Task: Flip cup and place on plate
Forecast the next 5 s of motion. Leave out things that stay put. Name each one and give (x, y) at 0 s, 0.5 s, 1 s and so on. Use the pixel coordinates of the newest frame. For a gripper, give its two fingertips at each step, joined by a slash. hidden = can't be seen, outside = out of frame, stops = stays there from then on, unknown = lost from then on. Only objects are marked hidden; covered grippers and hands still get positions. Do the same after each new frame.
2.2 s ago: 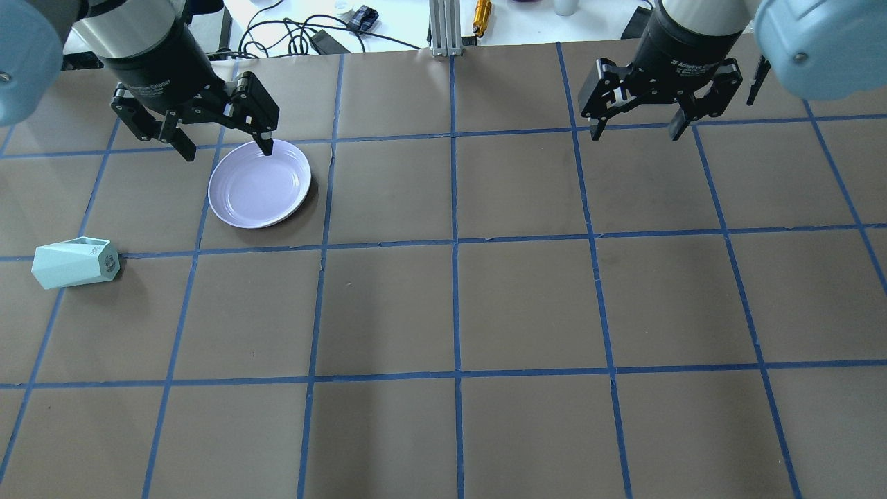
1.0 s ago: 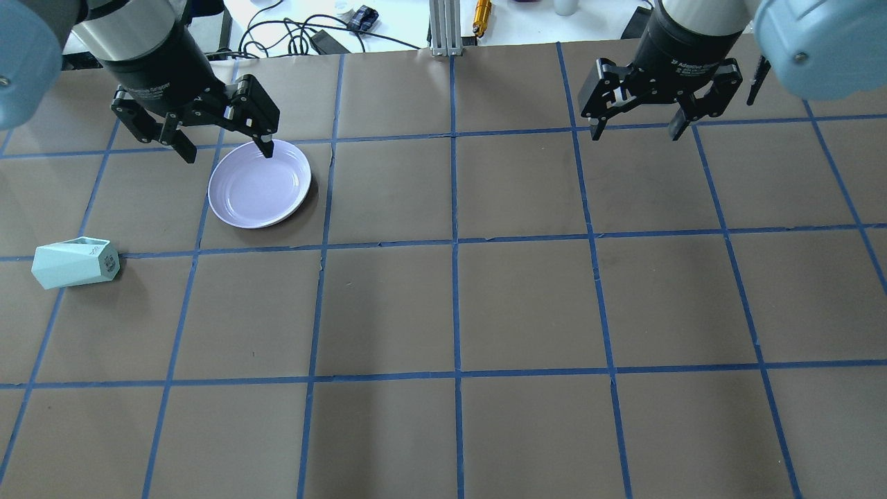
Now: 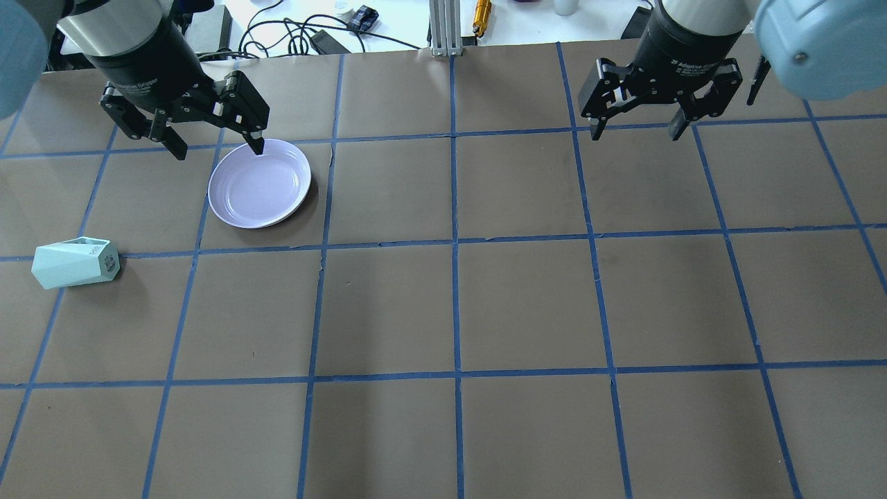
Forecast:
mint green faceted cup: (76, 262) (76, 262) (76, 262) (76, 262) (76, 262) (76, 262) (76, 262) (76, 262) (77, 262) (77, 258) (71, 244)
robot's left gripper: (188, 155)/(258, 150) (122, 164)/(190, 158) (43, 189)/(100, 188) outside/(37, 221) outside/(22, 247) (14, 259)/(40, 247) (40, 263)/(60, 247) (44, 262)/(58, 247) (59, 262)/(66, 247) (68, 257)/(70, 251) (65, 247)/(65, 245)

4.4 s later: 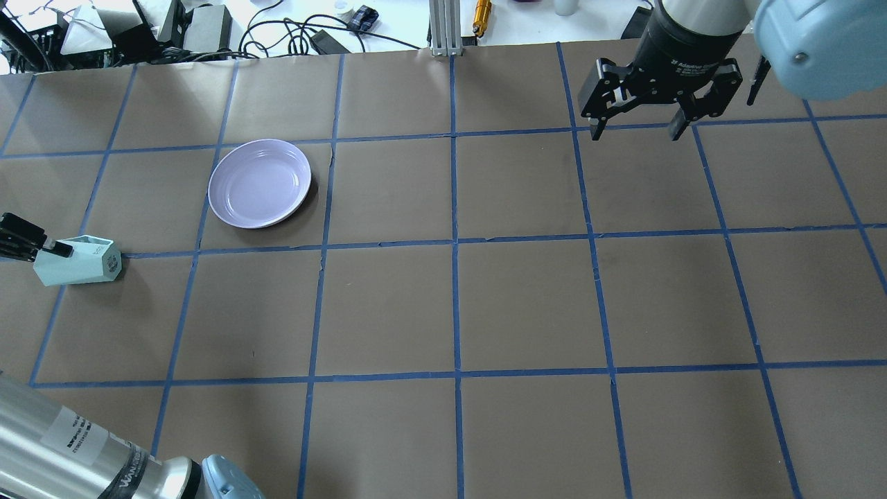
mint green faceted cup: (78, 261) (73, 247) (67, 234) (81, 212) (119, 191) (162, 167) (213, 146) (230, 157) (237, 167) (242, 173) (248, 177)
robot's left gripper: (66, 259)/(70, 250) (66, 249)/(67, 247) (59, 235)/(60, 234) (81, 201)/(82, 200) (124, 188)/(126, 188) (187, 156)/(189, 156) (233, 145)/(235, 146) (250, 159)/(252, 159) (256, 170)/(258, 171) (261, 175)/(262, 176) (253, 170)/(272, 179)

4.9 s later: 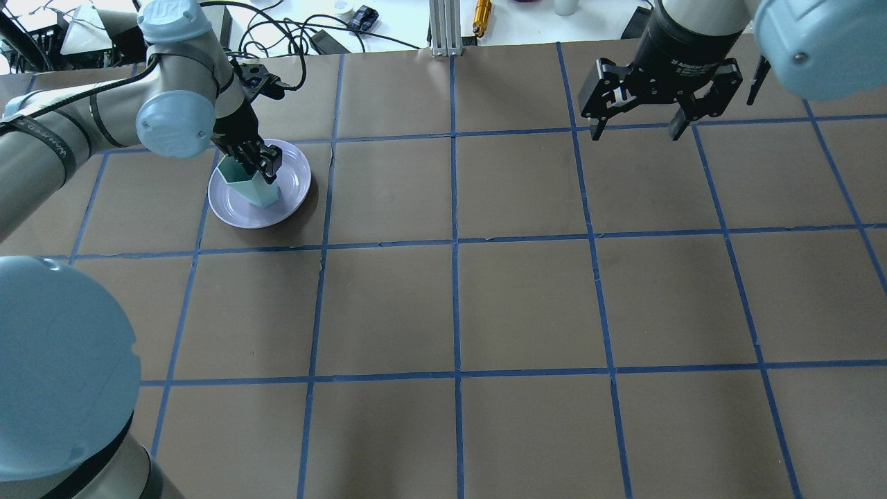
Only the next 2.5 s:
robot's left gripper: (256, 172)/(271, 179) (229, 144)/(271, 162) (213, 128)/(266, 139) (220, 128)/(284, 132) (209, 142)/(280, 145) (208, 179)/(281, 180)

